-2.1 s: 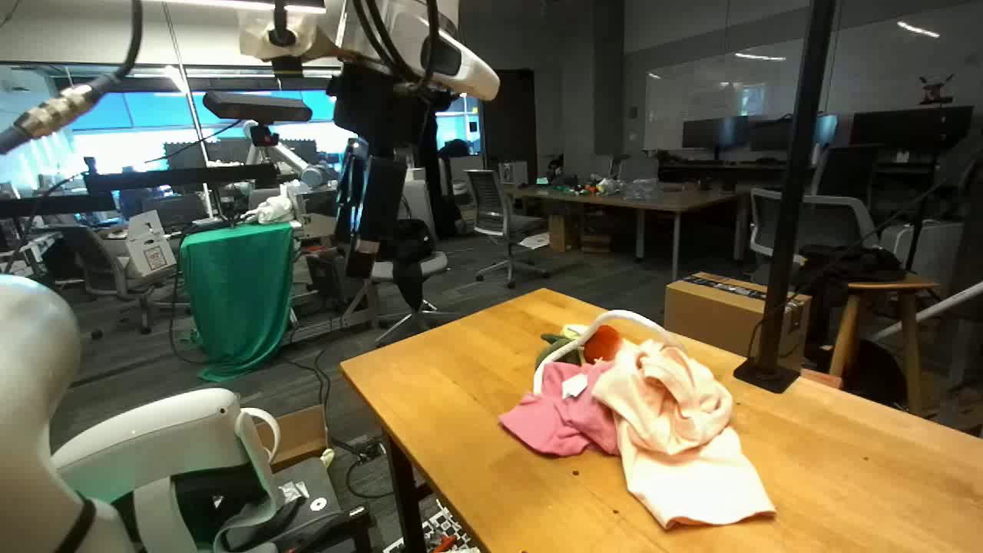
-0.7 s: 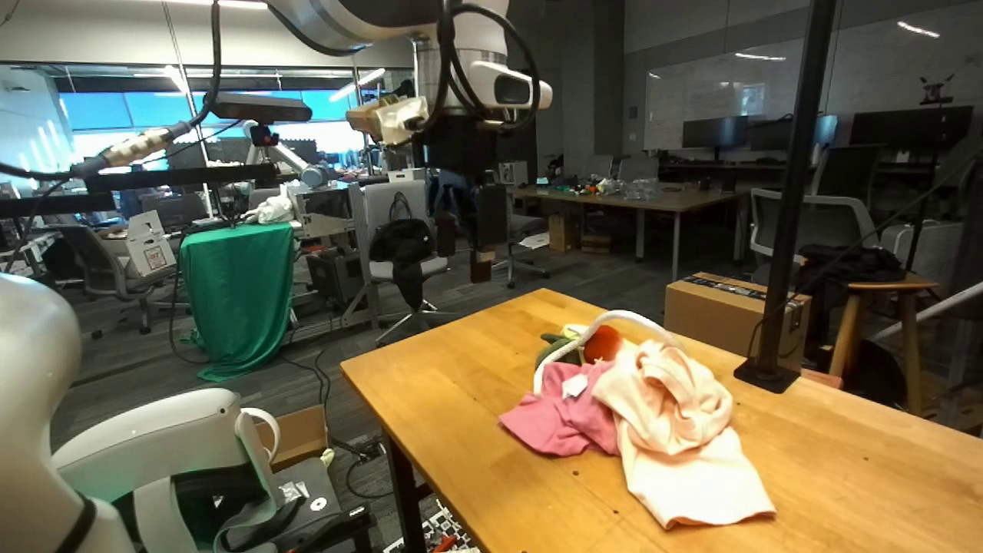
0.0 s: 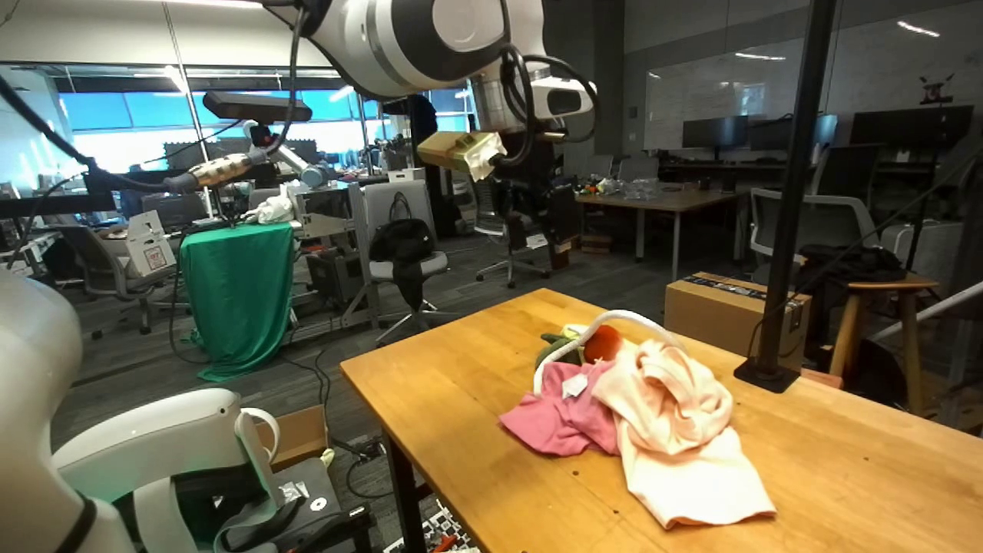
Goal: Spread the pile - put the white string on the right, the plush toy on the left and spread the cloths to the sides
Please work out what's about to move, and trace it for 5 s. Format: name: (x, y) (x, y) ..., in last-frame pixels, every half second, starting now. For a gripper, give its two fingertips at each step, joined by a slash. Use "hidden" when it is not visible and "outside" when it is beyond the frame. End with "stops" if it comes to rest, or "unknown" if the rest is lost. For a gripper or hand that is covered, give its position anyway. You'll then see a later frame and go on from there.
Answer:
gripper: (561, 266)/(522, 249) (598, 260)/(557, 244) (607, 264)/(568, 248) (602, 260)/(569, 238) (602, 268)/(581, 241) (619, 293)/(603, 263) (625, 314)/(614, 282) (630, 333)/(621, 300) (635, 342)/(626, 311) stops

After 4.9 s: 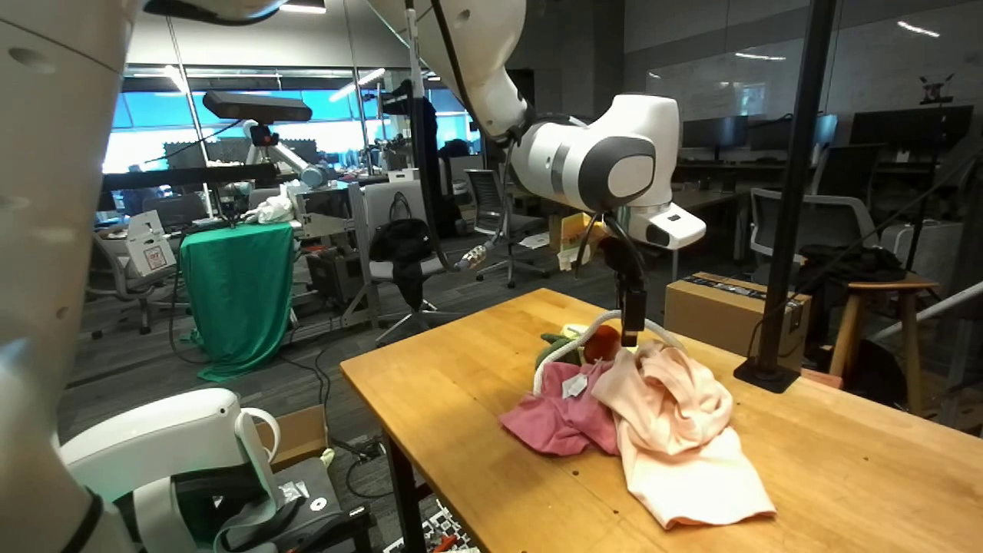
white string: (605, 338) (605, 338) (605, 338) (605, 339) (605, 345) (606, 350) (615, 349) (641, 349) (693, 351) (773, 361) (885, 392)
gripper: (630, 345)/(623, 314) (620, 353)/(618, 323) (618, 354)/(618, 324) (614, 344)/(614, 314) (612, 343)/(612, 325) (613, 339)/(613, 336) (622, 338)/(622, 335) (650, 335)/(650, 332) (695, 338)/(695, 335) (766, 336)/(766, 332) (876, 347)/(876, 342)

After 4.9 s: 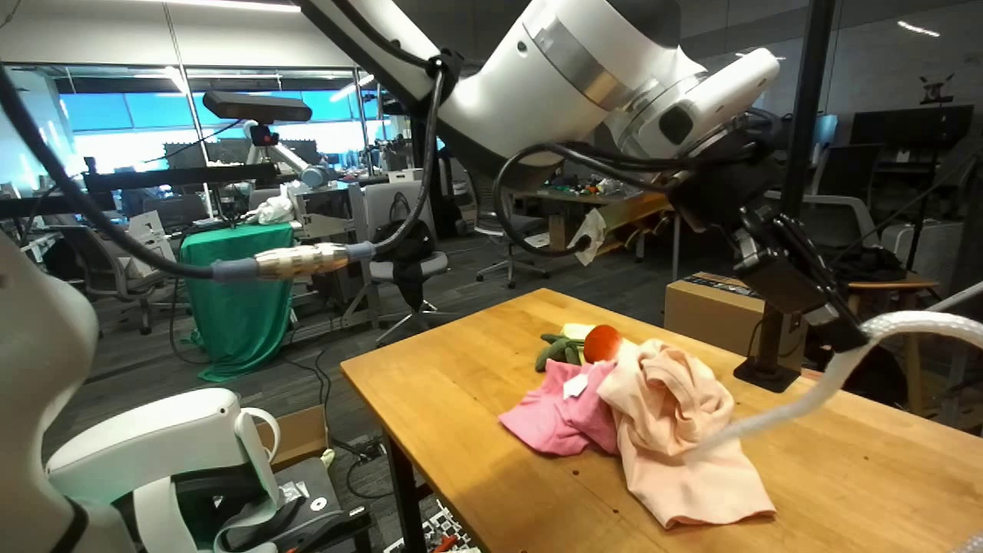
white string: (875, 376) (948, 492) (931, 508) (909, 518) (896, 529) (892, 542) stops
gripper: (856, 344)/(857, 339) outside outside outside outside outside/(963, 374) (746, 380)/(731, 344) (629, 353)/(608, 323) (565, 337)/(535, 314) (558, 332)/(521, 317) (588, 329)/(546, 321)

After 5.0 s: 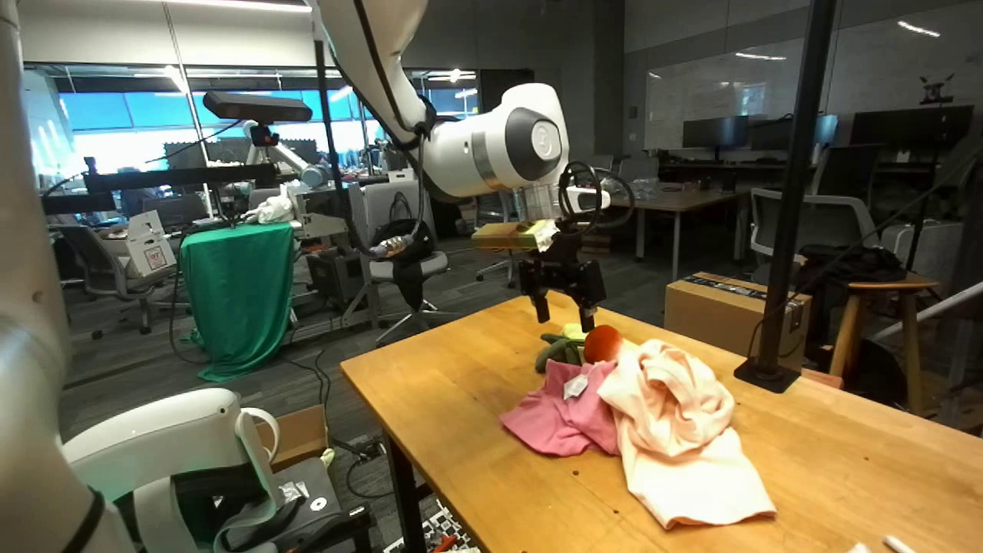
red plush radish with green leaves: (587, 347) (587, 347) (587, 347) (587, 347) (587, 347) (586, 348) (586, 348) (585, 347) (581, 343) (573, 330) (558, 313)
gripper: (588, 329)/(546, 321) (618, 327)/(575, 322) (629, 325)/(587, 320) (630, 333)/(590, 323) (635, 344)/(596, 332) (633, 348)/(594, 336) (626, 353)/(600, 344) (613, 351)/(608, 349) (607, 345)/(603, 344) (592, 320)/(588, 320) (581, 290)/(577, 290)

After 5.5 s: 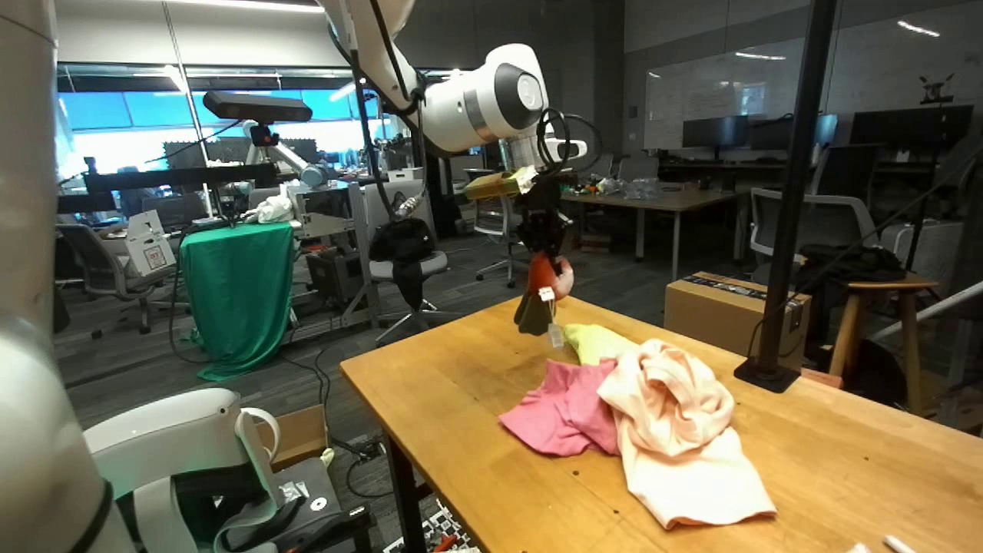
red plush radish with green leaves: (542, 293) (499, 303) (456, 313) (426, 326) (412, 341) (407, 345) stops
gripper: (559, 275)/(555, 275) (513, 288)/(509, 287) (476, 299)/(472, 297) (443, 316)/(439, 314) (433, 335)/(430, 332) (425, 341)/(422, 338) (416, 345)/(411, 339) (424, 355)/(405, 333) (436, 349)/(411, 321) (444, 328)/(418, 302) (480, 331)/(448, 315)

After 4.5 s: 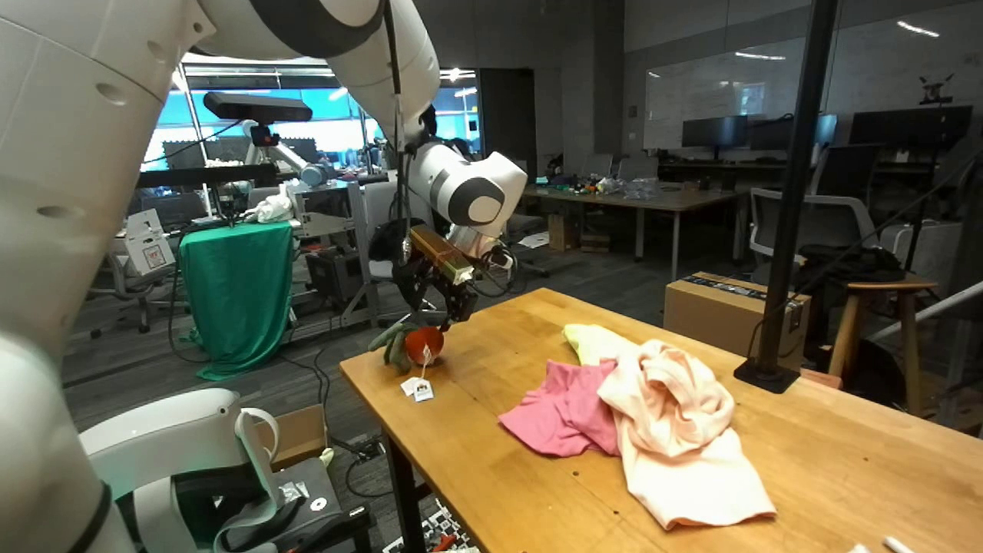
gripper: (443, 330)/(417, 303) (477, 330)/(445, 313) (523, 331)/(489, 322) (560, 297)/(525, 295) (600, 293)/(563, 291) (635, 309)/(596, 302) (646, 334)/(605, 320) (654, 355)/(611, 339) (669, 370)/(624, 353) (676, 376)/(630, 359) (682, 378)/(639, 362)

